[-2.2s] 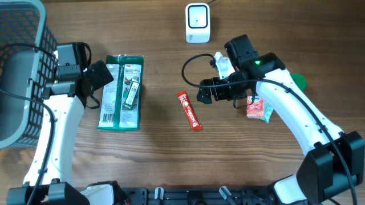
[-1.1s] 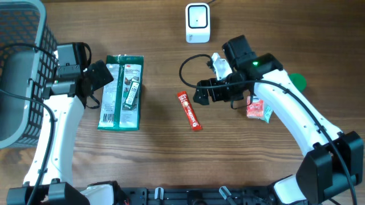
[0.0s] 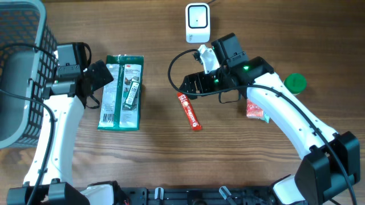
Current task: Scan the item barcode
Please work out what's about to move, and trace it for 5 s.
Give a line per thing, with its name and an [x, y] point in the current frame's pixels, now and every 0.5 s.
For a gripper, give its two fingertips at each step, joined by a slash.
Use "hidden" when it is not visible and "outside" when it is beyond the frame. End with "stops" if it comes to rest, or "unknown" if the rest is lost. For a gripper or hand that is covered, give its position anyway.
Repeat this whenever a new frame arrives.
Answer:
pink tissue pack: [255, 107] [255, 107] [255, 107] [254, 107] [247, 108] [243, 108] hidden [243, 108] stops
robot's right gripper: [181, 90]/[203, 84] [181, 90]/[203, 84] [181, 90]/[203, 83] [176, 79]/[199, 75] [190, 89]/[206, 89] [195, 98]/[212, 97] [185, 111]/[198, 106] [190, 124]/[198, 121] [192, 128]/[200, 126] [192, 122]/[199, 120] [189, 119]/[196, 117]

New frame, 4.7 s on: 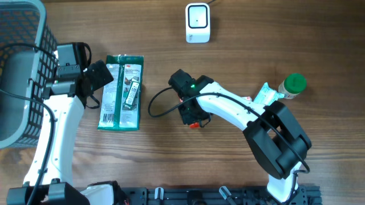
red stick sachet: [188, 108] [187, 106] [186, 103] [186, 103] [187, 103] [198, 92] [206, 76] [205, 62] [183, 50] [182, 67] [185, 89]
robot's right gripper: [190, 119]/[196, 118] [190, 117]/[193, 116] [190, 112]/[195, 111] [189, 110]/[193, 109] [191, 110]/[191, 110] [197, 106]/[197, 105] [210, 83]/[211, 83] [209, 70]/[209, 70] [182, 62]/[182, 62] [184, 71]/[184, 71] [187, 87]/[187, 86]

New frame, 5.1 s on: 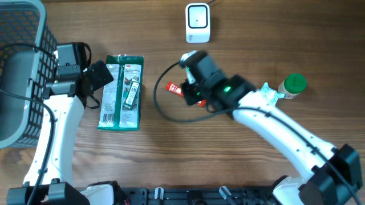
red stick sachet: [186, 94] [186, 94] [186, 94] [186, 94] [187, 94] [187, 95] [188, 96] [189, 95] [189, 95] [189, 61] [189, 28]
robot's right gripper: [188, 86]/[190, 85] [189, 95]/[201, 87] [192, 101]/[196, 98] [193, 102]/[197, 98] [196, 88]/[200, 84] [195, 104]/[199, 100] [198, 102]/[198, 102] [198, 102]/[198, 101] [198, 102]/[198, 102] [197, 84]/[197, 83] [201, 31]/[201, 30]

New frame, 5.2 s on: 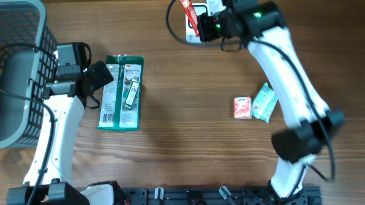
red stick sachet: [189, 14] [193, 18] [198, 21] [228, 29] [248, 70] [249, 97] stops
robot's right gripper: [199, 26]/[199, 26] [205, 33]/[205, 33] [204, 32]/[204, 32] [227, 37]/[227, 37] [263, 75]/[263, 75] [254, 103]/[268, 103] [205, 67]/[215, 67] [136, 84]/[152, 83] [129, 93]/[144, 93] [126, 92]/[140, 92] [126, 95]/[140, 95]

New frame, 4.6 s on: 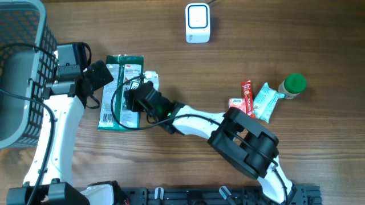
small green and white gum pack: [132, 94] [133, 94] [139, 91] hidden [206, 94] stops
large green 3M gloves package: [121, 93] [121, 93] [123, 92] [129, 91] stops
robot's right gripper: [125, 94]/[139, 94] [127, 96]/[141, 97] [137, 93]/[143, 93] [169, 84]/[174, 83] [188, 94]/[203, 91] [207, 90]/[221, 87] [206, 93]/[219, 89] [200, 100]/[213, 96] [203, 95]/[210, 92] stops

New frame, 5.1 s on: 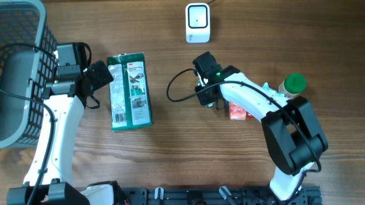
small green and white gum pack: [206, 92] [203, 93] [206, 77] [208, 67] [211, 66] [216, 67] [225, 60] [224, 27] [211, 16] [194, 19] hidden
robot's right gripper: [204, 97]/[212, 94] [203, 98]/[206, 97] [207, 76]/[209, 76] [212, 73]/[211, 73] [211, 69]/[211, 70] [216, 71]/[219, 71] [228, 55]/[232, 55] [231, 23]/[236, 23] [200, 20]/[204, 19] [198, 23]/[201, 22] [216, 19]/[220, 19]

